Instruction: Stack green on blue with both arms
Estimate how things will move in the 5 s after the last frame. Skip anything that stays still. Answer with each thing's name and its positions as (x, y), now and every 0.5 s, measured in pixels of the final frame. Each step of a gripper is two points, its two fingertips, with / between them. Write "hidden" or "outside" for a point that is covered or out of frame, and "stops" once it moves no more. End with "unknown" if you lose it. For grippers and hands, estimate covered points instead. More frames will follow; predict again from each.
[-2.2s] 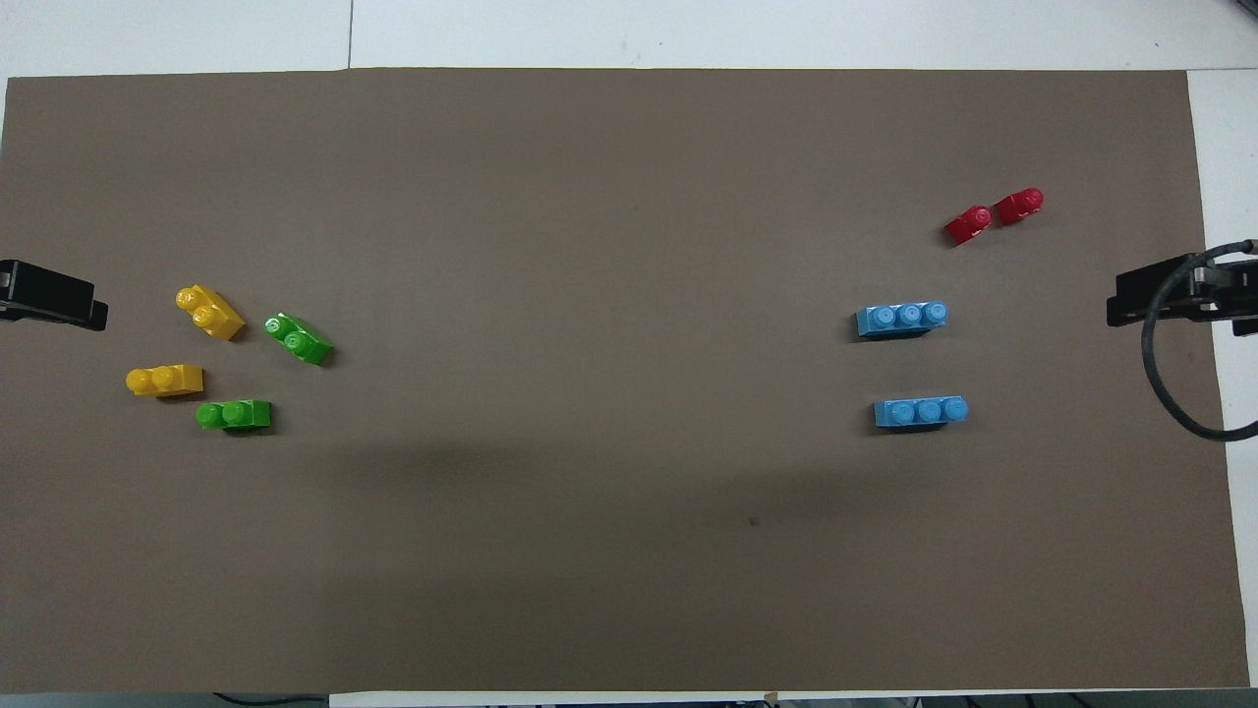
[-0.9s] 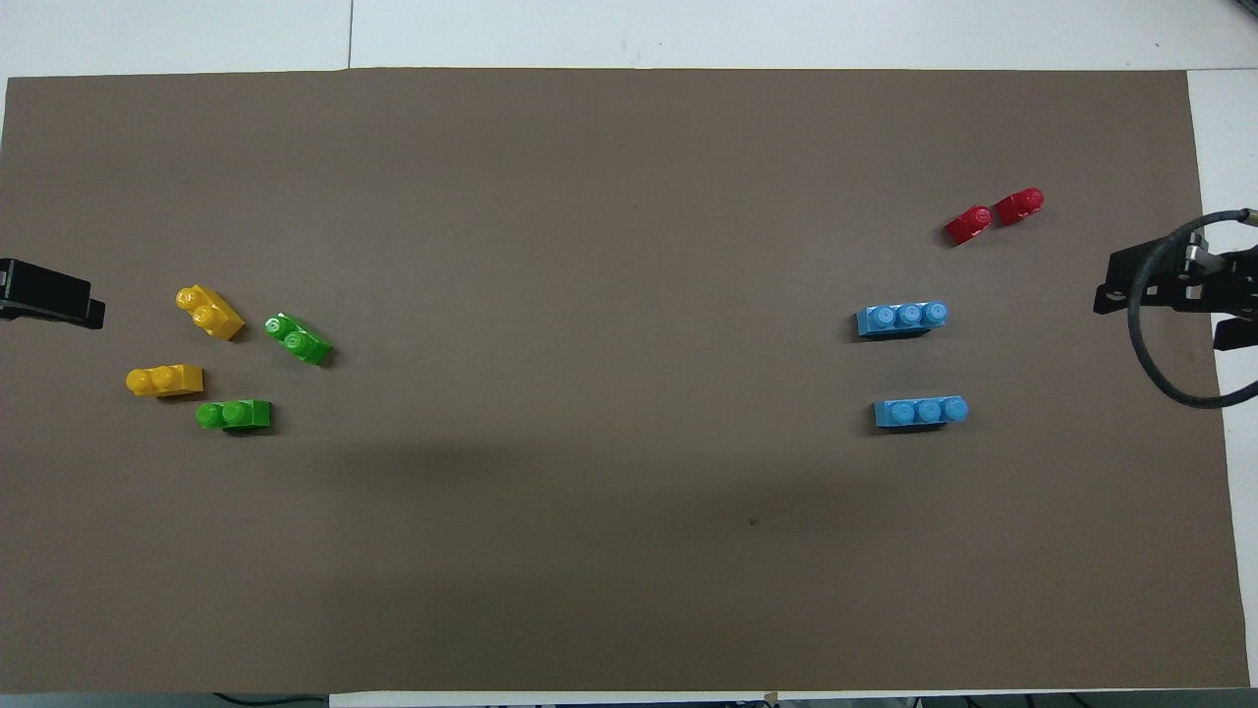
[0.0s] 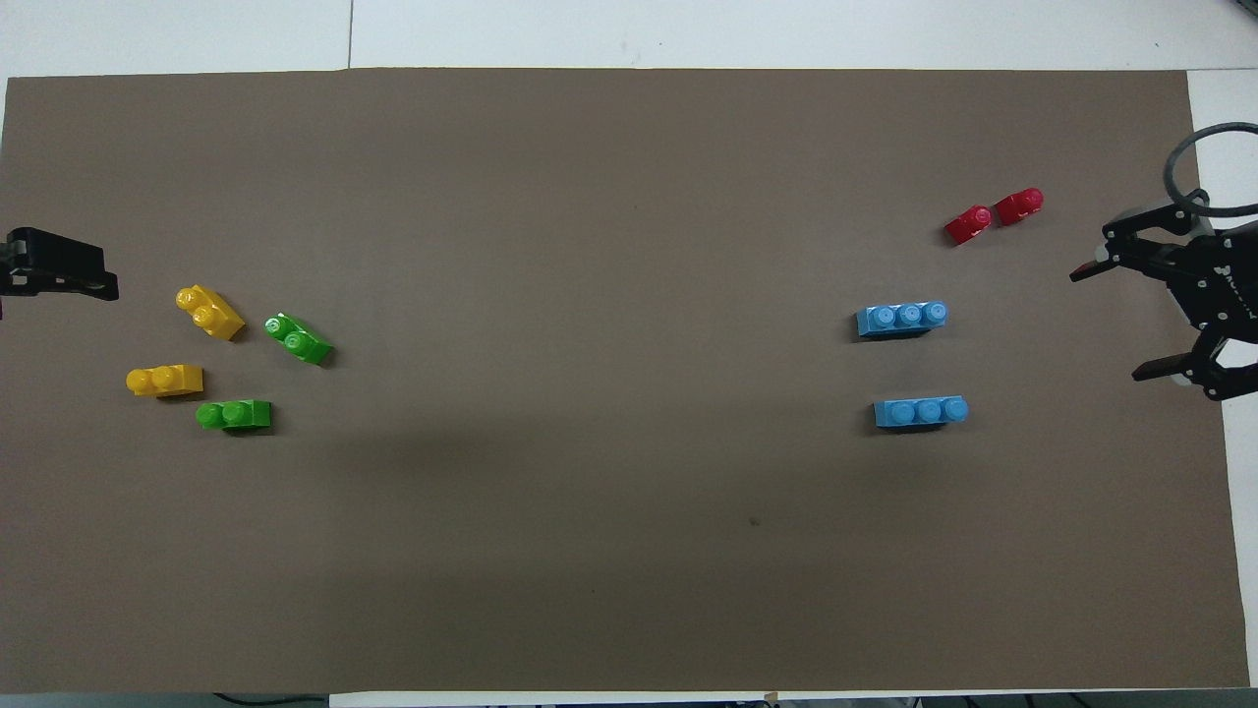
long blue brick: (900, 319) (900, 319) (900, 319) (900, 319) (900, 319) (900, 319) (898, 318) (875, 295) (777, 288) (634, 321) (613, 347)
robot's left gripper: (103, 286)/outside (134, 254)/(43, 304) (188, 260)/(118, 321) (241, 276)/(186, 336) (269, 276)/(224, 336) (289, 292)/(248, 351) (300, 303)/(261, 361) (307, 300)/(271, 358) (308, 300)/(272, 357) (301, 315)/(286, 340) (298, 306)/(284, 327)
robot's right gripper: (1139, 368)/(1080, 278) (1069, 348)/(1028, 260) (998, 316)/(977, 234) (970, 335)/(950, 261) (953, 335)/(933, 265) (934, 342)/(916, 275) (917, 336)/(907, 294) (897, 308)/(891, 282) (789, 292)/(785, 262) (646, 336)/(646, 308) (628, 361)/(628, 335)

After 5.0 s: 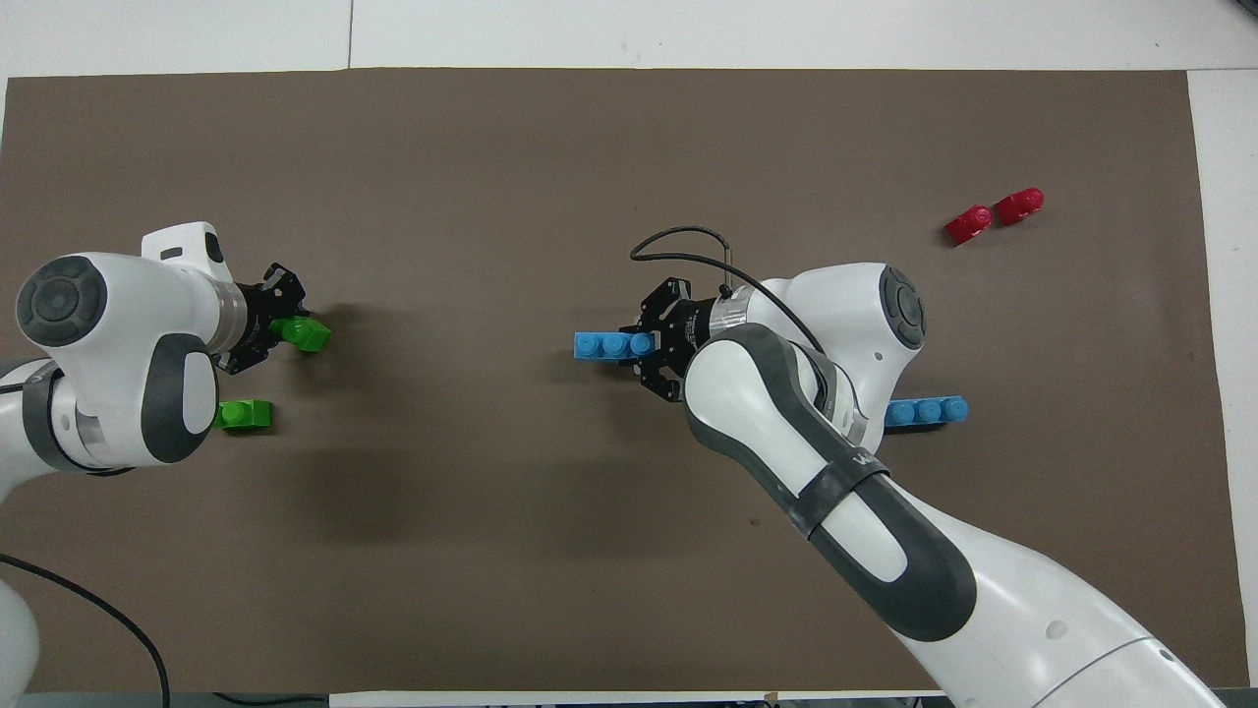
green brick: (299, 332) (328, 296) (406, 302) (490, 327) (548, 350) (568, 362) hidden hidden hidden hidden hidden
robot's left gripper: (298, 308)/(285, 329) (320, 275)/(308, 299) (394, 285)/(387, 313) (482, 316)/(481, 345) (539, 341)/(542, 369) (566, 356)/(570, 383) (576, 355)/(580, 381) (578, 351)/(582, 377) (576, 344)/(579, 369) (576, 342)/(578, 373) (569, 314)/(573, 386)

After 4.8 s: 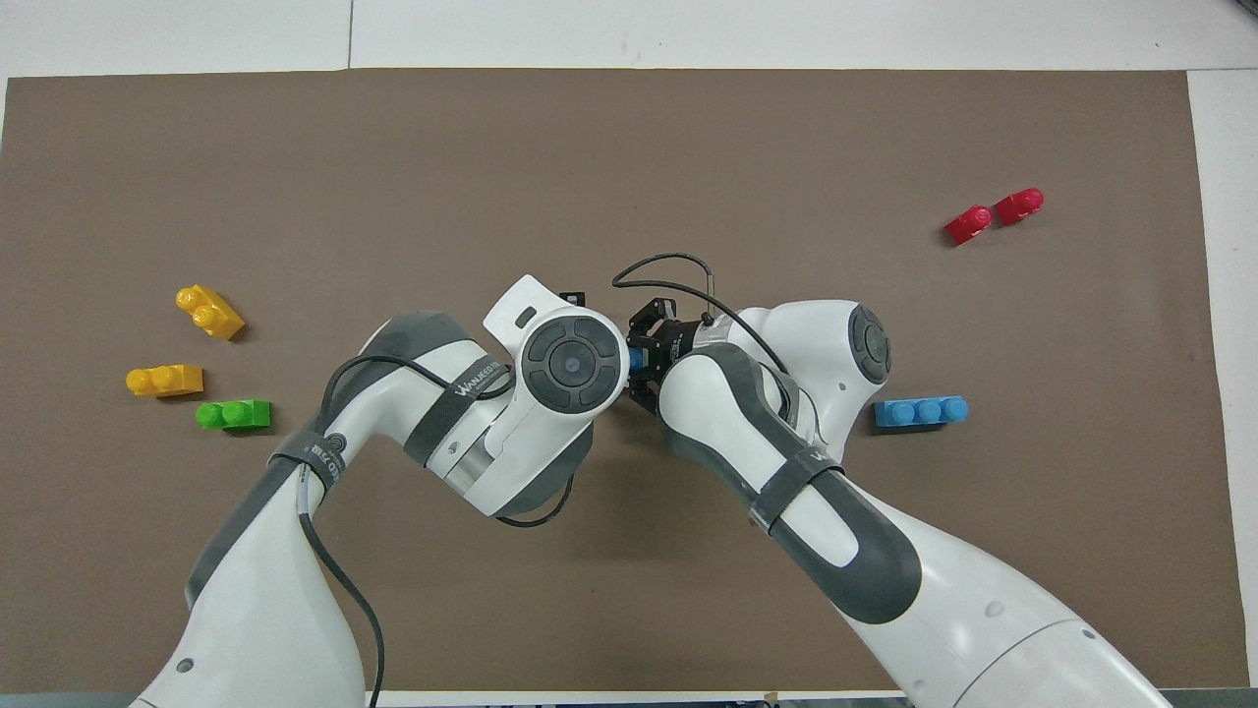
robot's left gripper: (572, 325)/(576, 386) (561, 307)/(565, 381) (516, 290)/(520, 367) (447, 280)/(439, 364) (324, 262)/(288, 348) (169, 265)/(94, 330) (58, 300)/outside (64, 299)/outside (75, 305)/outside (79, 306)/outside (103, 304)/outside
robot's right gripper: (616, 372)/(616, 346) (618, 378)/(618, 339) (631, 381)/(631, 312) (777, 335)/(772, 263) (971, 296)/(943, 220) (1085, 259)/(1023, 189) (1167, 249)/(1067, 221) (1229, 312)/(1113, 306) (1238, 359)/(1120, 353) outside/(1137, 344) (1235, 336)/(1117, 331)

